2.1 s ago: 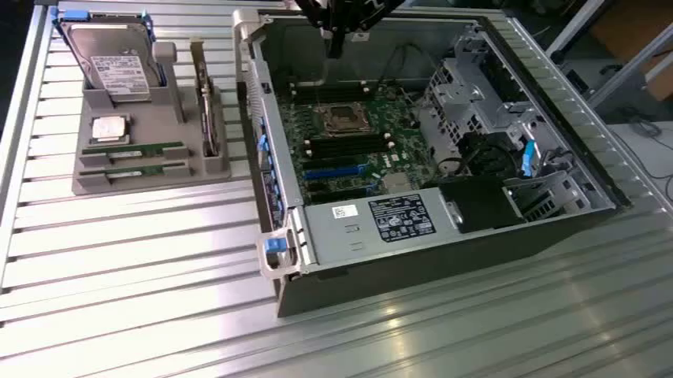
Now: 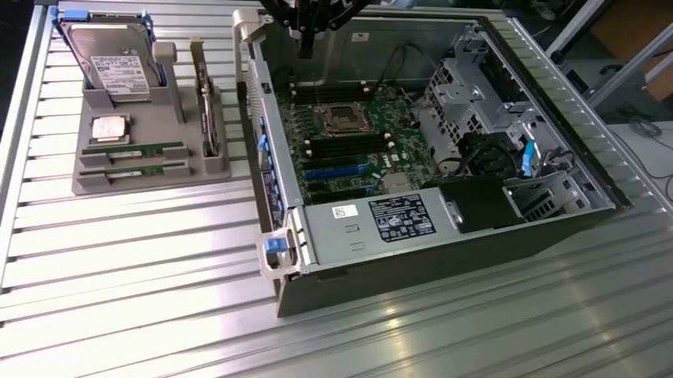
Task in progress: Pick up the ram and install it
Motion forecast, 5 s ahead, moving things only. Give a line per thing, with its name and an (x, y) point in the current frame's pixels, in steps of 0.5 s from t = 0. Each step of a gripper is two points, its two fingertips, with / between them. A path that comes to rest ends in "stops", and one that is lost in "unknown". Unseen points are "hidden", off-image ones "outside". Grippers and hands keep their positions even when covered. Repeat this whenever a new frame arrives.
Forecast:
black robot gripper: (302, 59)/(309, 59) (299, 59)/(306, 59) (296, 59)/(304, 59) (293, 59)/(301, 59) (290, 59)/(297, 59) (287, 59)/(294, 59) (281, 59)/(288, 59) (277, 59)/(285, 59) (273, 60)/(281, 60) (270, 60)/(278, 60) (267, 60)/(274, 60)

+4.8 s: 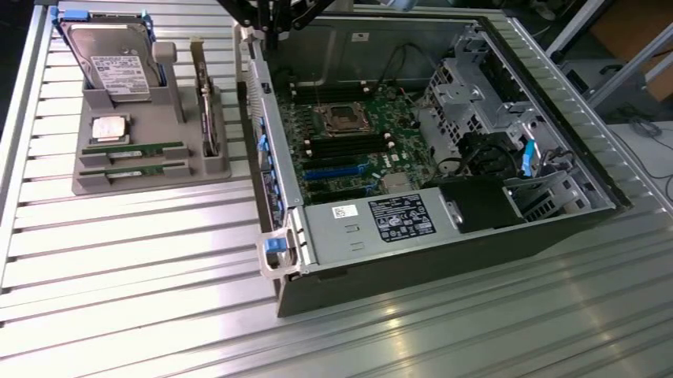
black robot gripper: (268, 60)/(276, 60) (265, 60)/(272, 60) (260, 60)/(267, 60) (255, 60)/(262, 60) (250, 60)/(257, 60) (244, 60)/(251, 60) (238, 60)/(246, 60) (233, 60)/(240, 60) (227, 61)/(235, 61) (222, 61)/(229, 61) (216, 61)/(224, 61)

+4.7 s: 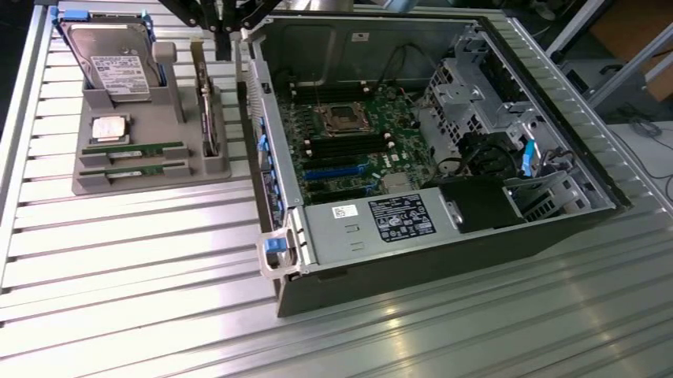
black robot gripper: (220, 61)/(227, 61) (214, 61)/(221, 61) (208, 61)/(216, 61) (201, 61)/(208, 61) (193, 61)/(200, 61) (186, 61)/(193, 61) (180, 62)/(187, 62) (174, 62)/(181, 62) (168, 62)/(175, 62) (161, 62)/(168, 62) (154, 62)/(162, 62)

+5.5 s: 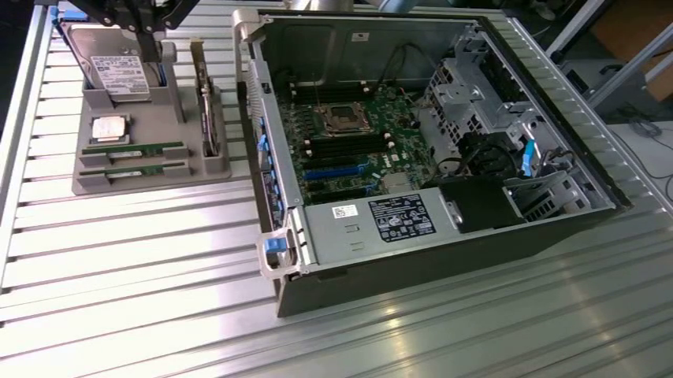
black robot gripper: (147, 62)/(156, 62) (141, 62)/(149, 62) (134, 63)/(143, 63) (128, 63)/(136, 63) (122, 63)/(131, 63) (117, 63)/(126, 63) (109, 63)/(119, 63) (102, 63)/(111, 63) (95, 63)/(104, 63) (89, 64)/(98, 64) (84, 64)/(93, 64)

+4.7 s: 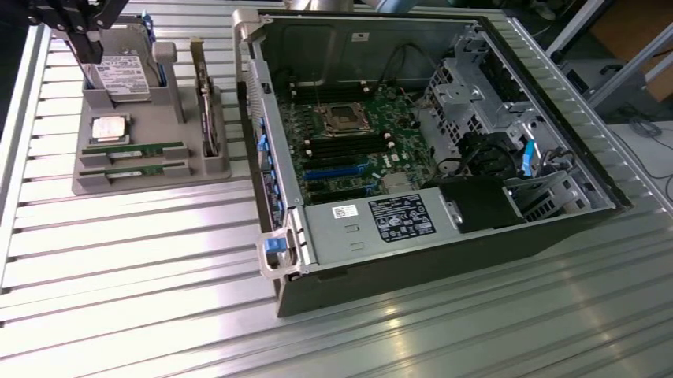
black robot gripper: (86, 64)/(96, 64) (82, 64)/(91, 64) (76, 64)/(86, 64) (70, 64)/(80, 64) (65, 64)/(75, 64) (59, 64)/(69, 64) (54, 64)/(63, 64) (48, 64)/(58, 64) (43, 64)/(53, 64) (38, 64)/(48, 64) (34, 64)/(44, 64)

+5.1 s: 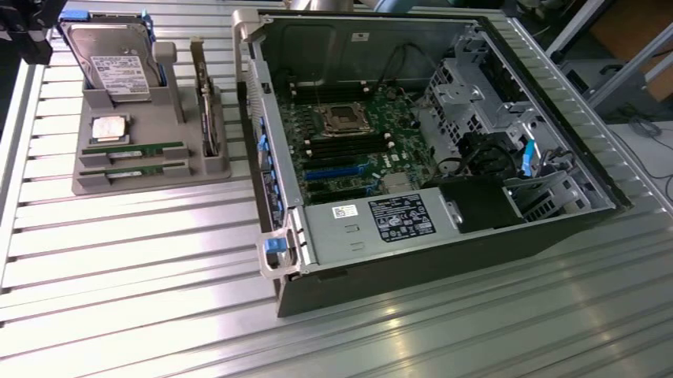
black robot gripper: (34, 64)/(43, 64) (27, 65)/(37, 65) (21, 65)/(31, 65) (15, 65)/(26, 65) (9, 65)/(20, 65) (4, 65)/(14, 65) (0, 65)/(8, 65) outside outside outside outside

